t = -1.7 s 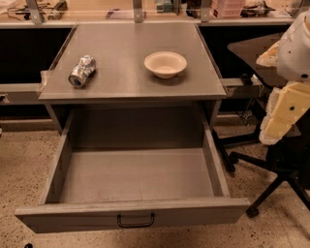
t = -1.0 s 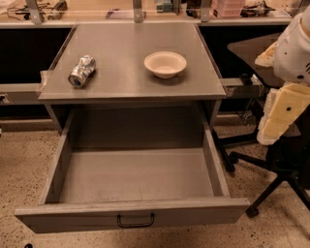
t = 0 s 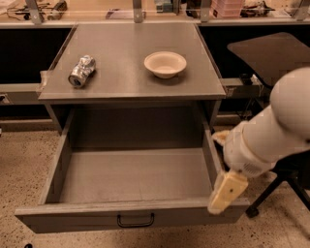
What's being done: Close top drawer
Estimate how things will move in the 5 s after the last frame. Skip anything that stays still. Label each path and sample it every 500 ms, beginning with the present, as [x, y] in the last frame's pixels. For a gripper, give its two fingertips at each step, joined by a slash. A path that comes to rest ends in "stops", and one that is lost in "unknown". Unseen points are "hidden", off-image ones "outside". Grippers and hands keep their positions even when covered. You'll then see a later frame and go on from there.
grey top drawer with black handle: [135, 167] [135, 167] [135, 167] [135, 166] [135, 163] [135, 159] [135, 159] [135, 155] [136, 149] [136, 143] [136, 136]
robot gripper with yellow fingers: [213, 136]/[213, 211] [202, 164]/[208, 239] [189, 185]/[196, 244] [182, 175]/[187, 228] [180, 162]/[183, 218] [180, 151]/[182, 215] [180, 151]/[181, 215] [175, 159]/[175, 203] [171, 159]/[171, 188] [175, 131]/[172, 172] [174, 111]/[168, 162]

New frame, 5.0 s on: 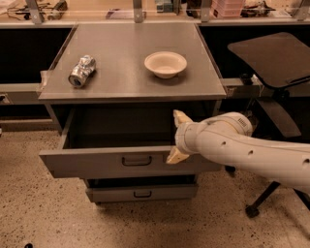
grey top drawer with black handle: [136, 136] [136, 135] [136, 135] [136, 135] [136, 135] [136, 135] [136, 135] [136, 135] [136, 134] [136, 133] [136, 130]
robot gripper with yellow fingers: [174, 111]/[168, 162] [176, 117]/[166, 165] [173, 124]/[165, 172] [168, 132]/[165, 180] [163, 139]/[164, 189] [161, 158]/[162, 185] [158, 176]/[159, 180] [157, 188]/[157, 192] [150, 185]/[151, 188] [143, 178]/[143, 181] [138, 173]/[139, 176]

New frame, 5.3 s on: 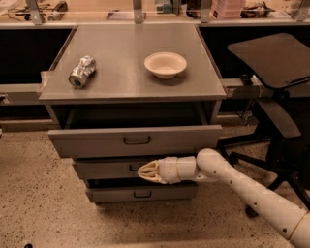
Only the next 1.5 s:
robot gripper with yellow fingers: [138, 171]/[138, 174] [132, 162]/[132, 164] [130, 157]/[130, 160] [128, 155]/[128, 157]

